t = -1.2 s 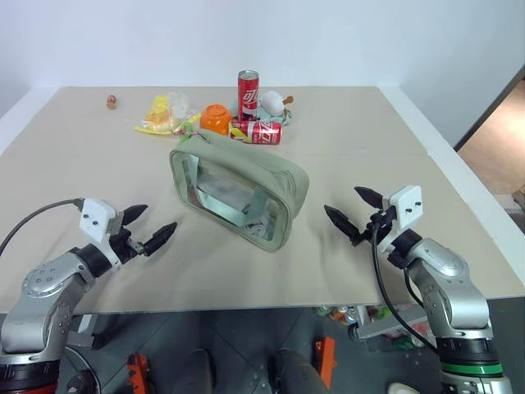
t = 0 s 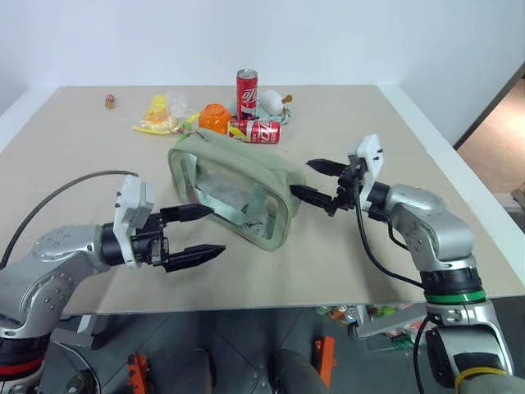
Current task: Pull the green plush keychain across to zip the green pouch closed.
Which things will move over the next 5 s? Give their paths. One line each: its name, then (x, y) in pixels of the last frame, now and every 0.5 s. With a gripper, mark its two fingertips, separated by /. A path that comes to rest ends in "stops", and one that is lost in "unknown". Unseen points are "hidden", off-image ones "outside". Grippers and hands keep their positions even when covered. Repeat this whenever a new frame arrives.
green pouch with clear window: (237, 189) (236, 187) (244, 181) (253, 180) (252, 180) (252, 181) (266, 181) (273, 183) stops
green plush keychain: (185, 134) (185, 134) (188, 138) (192, 141) (190, 142) (189, 142) (196, 152) (200, 156) (201, 156) (201, 155) (201, 150)
left gripper: (214, 210)/(226, 247) (214, 215)/(226, 250) (218, 218)/(230, 254) (219, 219)/(232, 255) (226, 213)/(236, 251) (227, 211)/(236, 248) (225, 210)/(236, 246) (172, 168)/(191, 193) (172, 156)/(190, 173) (189, 154)/(203, 165) (196, 148)/(202, 153)
right gripper: (306, 163)/(289, 187) (291, 174)/(286, 182) (304, 162)/(301, 167) (330, 132)/(320, 153) (317, 147)/(297, 175) (304, 168)/(294, 181) (316, 168)/(312, 174) (321, 169)/(317, 175) stops

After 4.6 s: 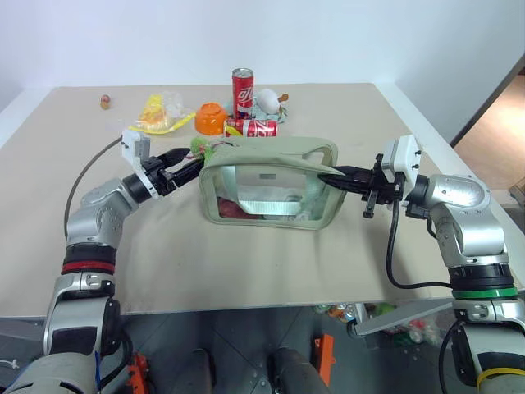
green pouch with clear window: (272, 183) (273, 184) (274, 183) (275, 185) (275, 185) (275, 184) (276, 184) (281, 186) (286, 188) (289, 186) (291, 179)
green plush keychain: (201, 152) (201, 149) (244, 107) (276, 139) (268, 146) (261, 144) (262, 143) (267, 144) (272, 146) (301, 126) (349, 109)
left gripper: (190, 149)/(205, 160) (198, 148)/(202, 152) (238, 96)/(240, 100) (273, 127)/(276, 131) (244, 137)/(253, 160) (217, 142)/(235, 168) (219, 158)/(229, 168) (228, 166)/(230, 169) (232, 166)/(235, 169) (236, 163)/(238, 166) (239, 158)/(241, 161)
right gripper: (321, 170)/(317, 176) (321, 170)/(317, 176) (324, 169)/(320, 175) (325, 172)/(321, 177) (324, 170)/(320, 176) (324, 169)/(320, 175) (327, 166)/(319, 178) (288, 117)/(275, 165) (268, 131)/(260, 163) (296, 121)/(291, 138) (344, 109)/(342, 115)

